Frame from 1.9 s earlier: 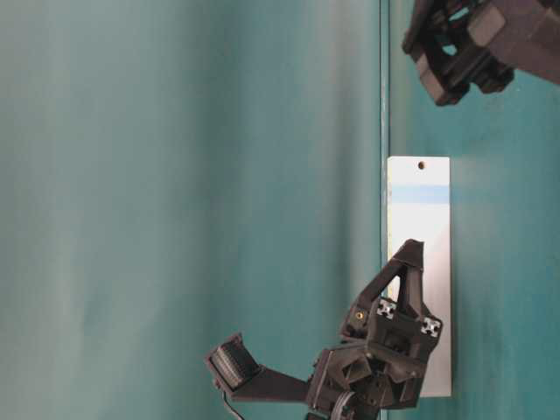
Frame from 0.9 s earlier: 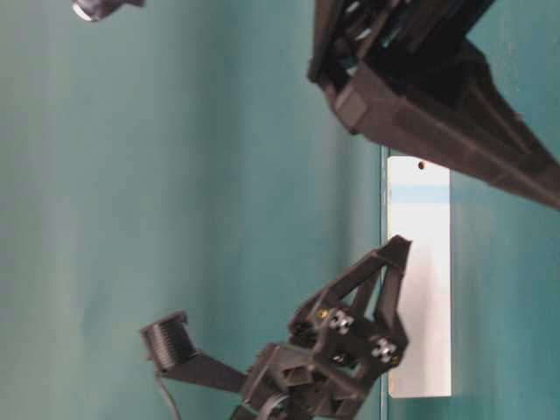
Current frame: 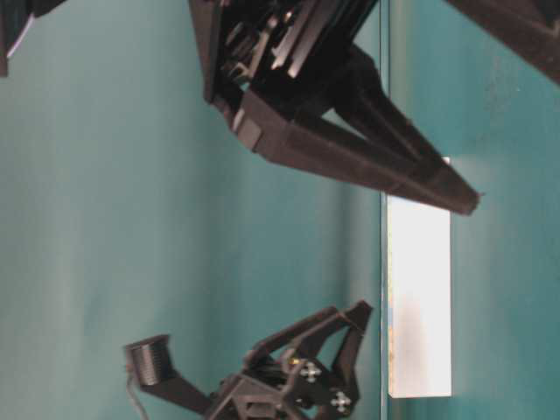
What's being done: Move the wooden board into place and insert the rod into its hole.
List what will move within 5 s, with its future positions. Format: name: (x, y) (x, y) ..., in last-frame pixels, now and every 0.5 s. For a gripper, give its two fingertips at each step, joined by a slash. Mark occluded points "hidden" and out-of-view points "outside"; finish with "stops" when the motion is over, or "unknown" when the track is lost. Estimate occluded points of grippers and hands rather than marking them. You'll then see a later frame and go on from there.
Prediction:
white wooden board with blue stripe: (419, 276) (419, 276) (419, 277) (419, 278) (410, 277) (389, 271) (374, 240) (431, 164) (499, 75) (525, 33) (530, 23)
left gripper: (367, 304)/(333, 309) (413, 309)/(377, 312) (449, 308)/(405, 315) (447, 300)/(423, 304) (438, 295)/(425, 297) (418, 291)/(407, 294) (408, 258)/(397, 261) (471, 190)/(456, 195) (542, 73)/(533, 83) (558, 11)/(558, 13) (558, 0)/(558, 0)
right gripper: (473, 205)/(558, 92) (458, 212)/(558, 112) (447, 192)/(558, 105) (444, 191)/(557, 101) (420, 179)/(527, 85) (366, 151)/(460, 50) (297, 131)/(369, 30) (291, 129)/(361, 31) stops

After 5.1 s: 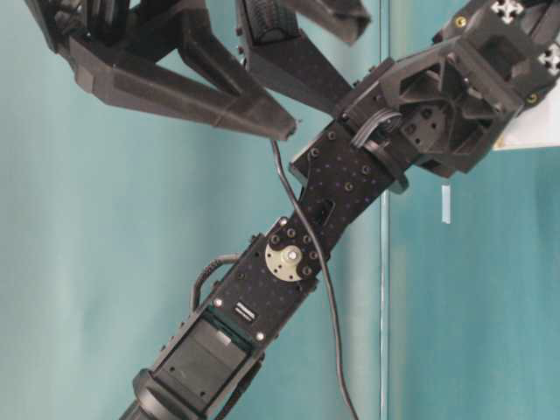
left gripper: (558, 0)/(558, 0) (558, 1)/(558, 1) (558, 57)/(555, 60) (558, 79)/(537, 96) (558, 95)/(533, 115) (558, 105)/(538, 123) stops
right gripper: (291, 129)/(361, 31) (292, 128)/(362, 31) (303, 124)/(373, 24) (339, 99)/(413, 7) (444, 114)/(487, 46) (558, 144)/(558, 105) outside outside outside outside outside

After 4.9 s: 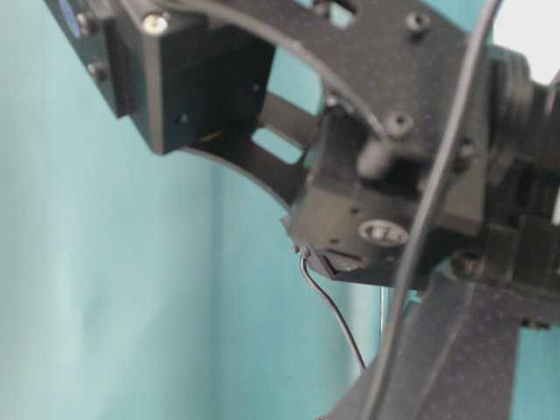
white wooden board with blue stripe: (532, 22) (532, 22) (532, 22) (532, 22) (532, 22) (532, 22) (532, 22) (537, 24) (536, 32) (532, 36) (531, 37)
small wooden rod: hidden hidden hidden hidden (557, 270) (327, 229) (287, 81) (304, 30) (345, 43) (350, 50) (408, 63)
left gripper: (558, 105)/(538, 123) (558, 105)/(538, 123) (558, 105)/(538, 123) (558, 105)/(538, 123) (558, 105)/(538, 123) (558, 105)/(538, 122) (558, 101)/(538, 119) (558, 98)/(540, 111) (558, 82)/(533, 99) (558, 76)/(535, 90) (558, 75)/(536, 89)
right gripper: outside outside outside outside (558, 337)/(556, 302) (293, 275)/(306, 256) (257, 108)/(268, 96) (276, 48)/(286, 40) (317, 61)/(329, 54) (322, 68)/(335, 60) (378, 82)/(392, 73)

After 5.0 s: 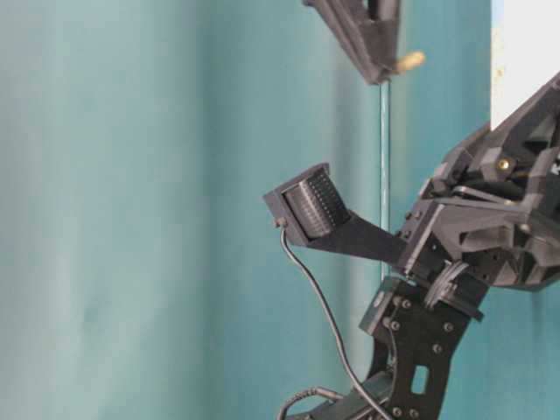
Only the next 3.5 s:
small wooden rod: (407, 63) (465, 94) (486, 86) (487, 85) (487, 84) (487, 84) (489, 74) (500, 75)
right gripper: (377, 81)/(391, 73) (434, 115)/(450, 106) (454, 109)/(470, 99) (455, 110)/(471, 100) (456, 110)/(472, 101) (455, 107)/(472, 97) (461, 79)/(477, 68) (482, 89)/(499, 78)

